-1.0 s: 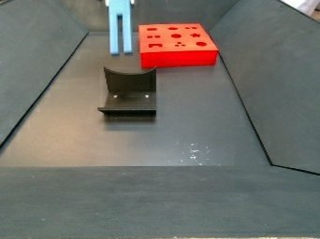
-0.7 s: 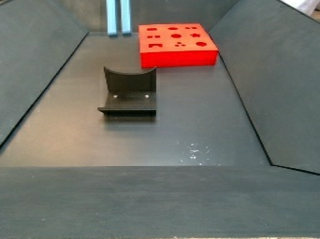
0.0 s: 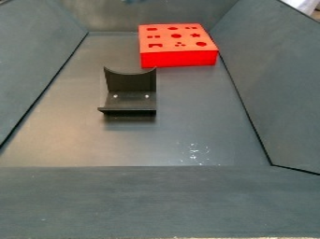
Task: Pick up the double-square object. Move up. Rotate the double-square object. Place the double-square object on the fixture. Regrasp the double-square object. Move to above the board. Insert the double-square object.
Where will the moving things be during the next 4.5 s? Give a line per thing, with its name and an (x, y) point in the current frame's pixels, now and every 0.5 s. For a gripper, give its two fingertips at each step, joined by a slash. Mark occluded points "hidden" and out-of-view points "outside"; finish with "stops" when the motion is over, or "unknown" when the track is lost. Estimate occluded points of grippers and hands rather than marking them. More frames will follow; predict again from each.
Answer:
light blue two-pronged peg: (133, 1) hidden hidden hidden hidden (154, 7) (148, 12) (148, 15) (152, 16) (153, 16)
gripper: outside outside outside outside outside outside outside (139, 0)/outside (144, 3)/(156, 1) (145, 12)/(157, 10)

